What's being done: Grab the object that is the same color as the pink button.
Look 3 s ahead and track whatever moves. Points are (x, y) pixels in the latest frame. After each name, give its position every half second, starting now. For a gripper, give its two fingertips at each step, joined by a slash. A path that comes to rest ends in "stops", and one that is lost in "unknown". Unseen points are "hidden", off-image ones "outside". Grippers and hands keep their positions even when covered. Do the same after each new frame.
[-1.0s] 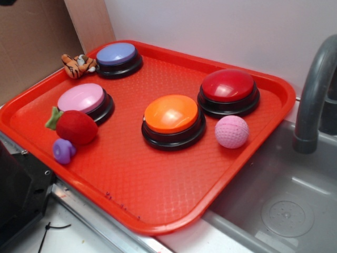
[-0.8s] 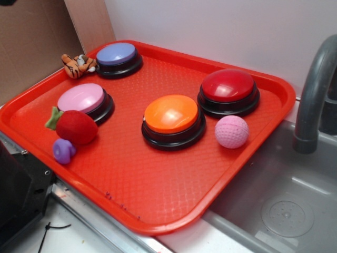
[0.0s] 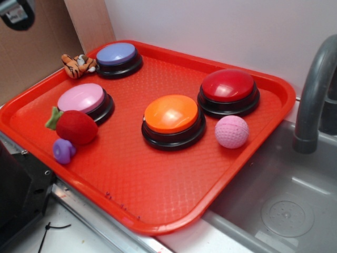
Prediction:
robot's right gripper: outside/(43, 20) (120, 9)/(97, 44) (193, 64)/(159, 99) (233, 88)/(201, 119) (245, 108)/(215, 136) (256, 129)/(224, 155) (255, 136)/(231, 157)

